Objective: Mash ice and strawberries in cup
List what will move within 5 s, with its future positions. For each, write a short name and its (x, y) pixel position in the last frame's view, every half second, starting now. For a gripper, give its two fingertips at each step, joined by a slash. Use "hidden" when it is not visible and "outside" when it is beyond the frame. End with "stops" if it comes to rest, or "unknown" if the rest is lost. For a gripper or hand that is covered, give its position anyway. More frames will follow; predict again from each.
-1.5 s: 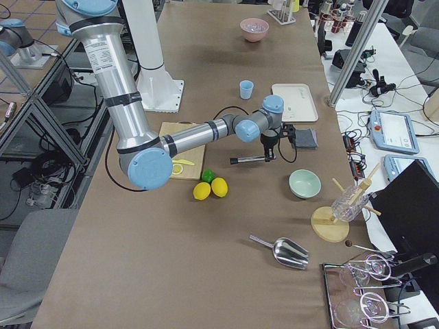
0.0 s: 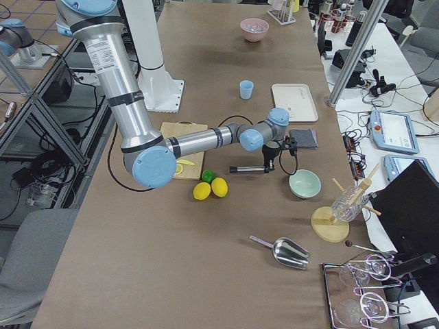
robot's left gripper: (263, 2)/(262, 5) (263, 2)/(263, 5) (264, 1)/(264, 5) (265, 1)/(264, 5) (264, 2)/(263, 5) (263, 2)/(263, 5) outside/(263, 1) outside outside stops
robot's right gripper: (266, 168)/(266, 172) (266, 170)/(266, 174) (267, 167)/(268, 176) (274, 154)/(275, 170) (277, 152)/(278, 171) (256, 187)/(259, 210) (246, 206)/(248, 231) (239, 220)/(240, 244) stops

